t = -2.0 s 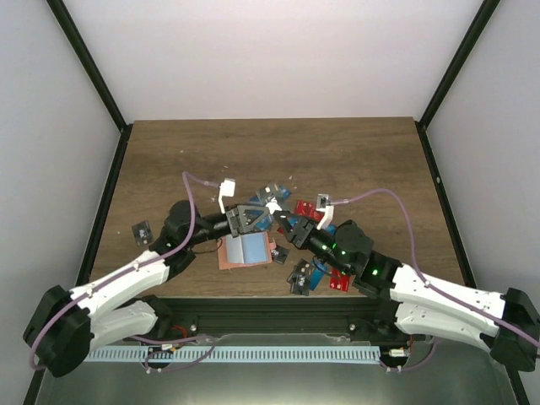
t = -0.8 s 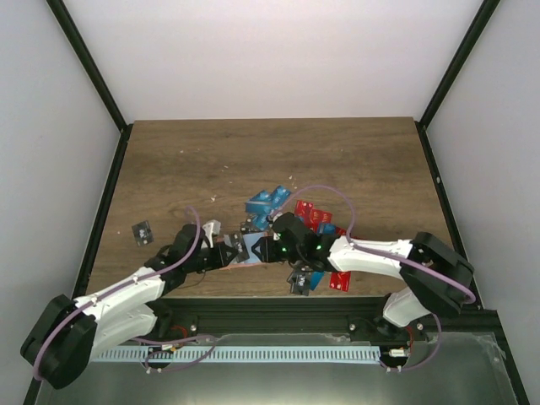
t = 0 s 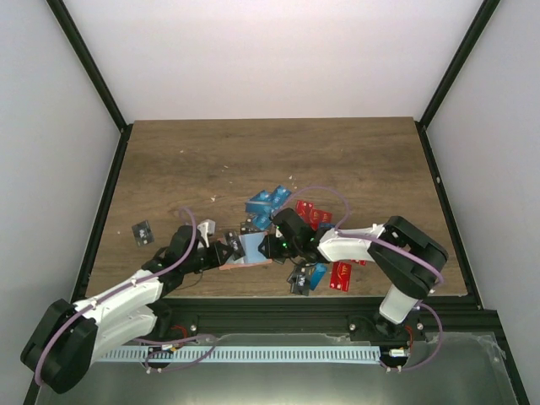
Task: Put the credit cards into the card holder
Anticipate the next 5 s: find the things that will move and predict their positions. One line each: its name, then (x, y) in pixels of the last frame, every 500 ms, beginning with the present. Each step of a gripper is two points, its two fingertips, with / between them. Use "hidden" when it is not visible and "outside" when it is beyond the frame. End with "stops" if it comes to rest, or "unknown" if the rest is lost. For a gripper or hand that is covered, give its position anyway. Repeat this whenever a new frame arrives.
black VIP card: (235, 246) (235, 246) (236, 247) (236, 247) (239, 247) (237, 249) (241, 251) (245, 253) (248, 255) (246, 252) (247, 250)
robot's left gripper: (233, 250)/(233, 250) (234, 250)/(234, 250) (235, 251)/(235, 251) (235, 252)/(235, 252) (238, 251)/(238, 251) (237, 253)/(237, 253) (238, 256)/(238, 256) (241, 259)/(241, 259) (245, 259)/(245, 259) (240, 255)/(240, 255) (243, 253)/(243, 253)

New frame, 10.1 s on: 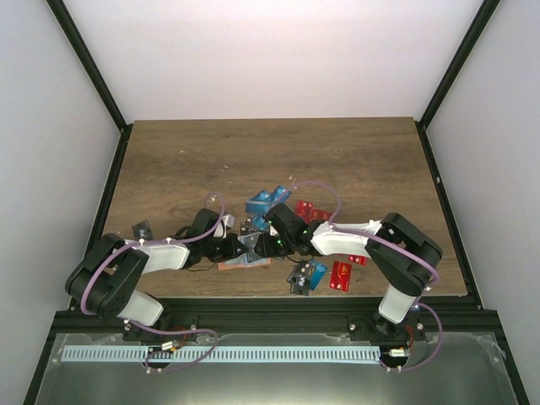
robot's left gripper: (246, 249)/(246, 249) (247, 249)/(247, 249) (247, 248)/(247, 248) (247, 248)/(247, 248) (246, 248)/(246, 248) (233, 247)/(233, 247) (220, 244)/(220, 244) (217, 241)/(217, 241) (241, 245)/(241, 245) (278, 251)/(278, 251) (270, 246)/(270, 246)
robot's right gripper: (255, 250)/(263, 249) (256, 249)/(265, 248) (254, 250)/(263, 249) (254, 251)/(263, 249) (248, 251)/(257, 250) (240, 250)/(249, 248) (220, 253)/(229, 251) (217, 251)/(226, 248) (257, 242)/(268, 240) (287, 266)/(308, 267) (292, 264)/(310, 265)

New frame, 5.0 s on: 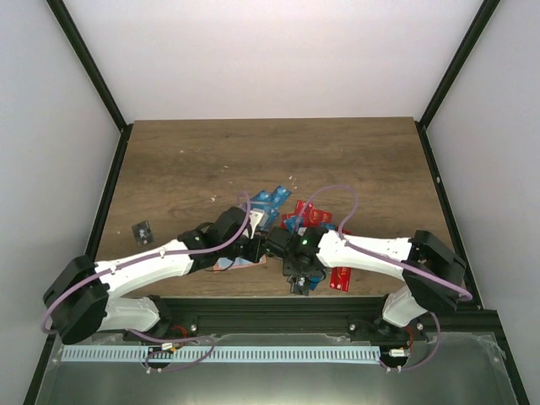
black VIP card: (300, 281) (300, 281) (298, 286) (293, 295) (292, 296) (292, 294) (294, 284) (296, 272) (286, 260) (278, 258) (270, 258)
black VIP card: (300, 273) (300, 273) (297, 278) (293, 286) (293, 288) (293, 286) (296, 280) (295, 272) stops
robot's left gripper: (271, 246)/(271, 246) (261, 252)/(262, 252) (261, 252)/(261, 253) (264, 255)/(264, 255) (269, 264)/(269, 264) (275, 275)/(275, 275) (275, 277)/(275, 277) (274, 260)/(277, 262) (271, 264)/(277, 267) (267, 258)/(272, 264) (265, 258)/(266, 259)
robot's right gripper: (291, 266)/(310, 267) (304, 260)/(315, 261) (295, 272)/(305, 272) (295, 278)/(309, 279) (290, 295)/(308, 300) (288, 299)/(297, 302) (290, 294)/(291, 294) (300, 278)/(300, 278) (286, 267)/(286, 267) (279, 266)/(279, 266) (273, 273)/(273, 273)

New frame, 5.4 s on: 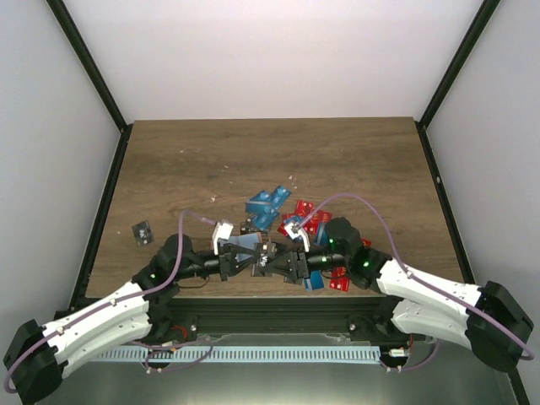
black VIP card: (263, 259) (258, 254) (250, 250) (247, 248) (247, 245) (243, 244) (241, 247) (244, 236) (247, 240) stops
robot's left gripper: (260, 255)/(260, 255) (255, 249)/(256, 250) (222, 242)/(231, 242) (202, 247)/(209, 244) (202, 254)/(209, 251) (207, 252)/(213, 249) stops
robot's right gripper: (267, 267)/(269, 264) (264, 258)/(264, 258) (255, 253)/(255, 253) (252, 250)/(252, 250) (252, 247)/(252, 247) (247, 246)/(247, 246) (246, 249)/(246, 249) (248, 237)/(248, 237) (252, 244)/(252, 244) stops

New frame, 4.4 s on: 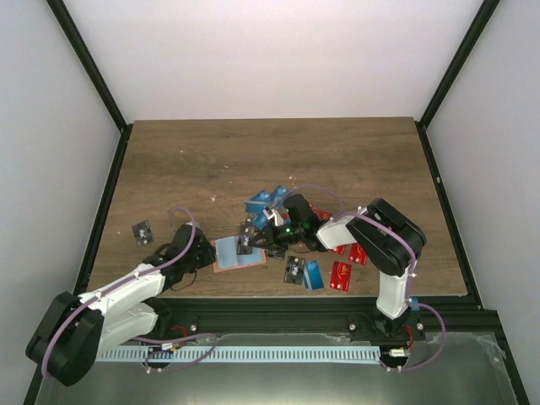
black VIP card: (246, 240) (246, 241) (242, 245) (239, 248) (235, 249) (232, 251) (228, 250) stops
robot's right gripper: (250, 243)/(250, 243) (250, 244)/(250, 244) (247, 250)/(247, 250) (245, 254)/(245, 254) (238, 251)/(238, 251) (237, 254)/(237, 254) (233, 253)/(233, 253) (228, 252)/(228, 252) (225, 253)/(225, 254) (221, 256)/(225, 257) (218, 253)/(232, 254)

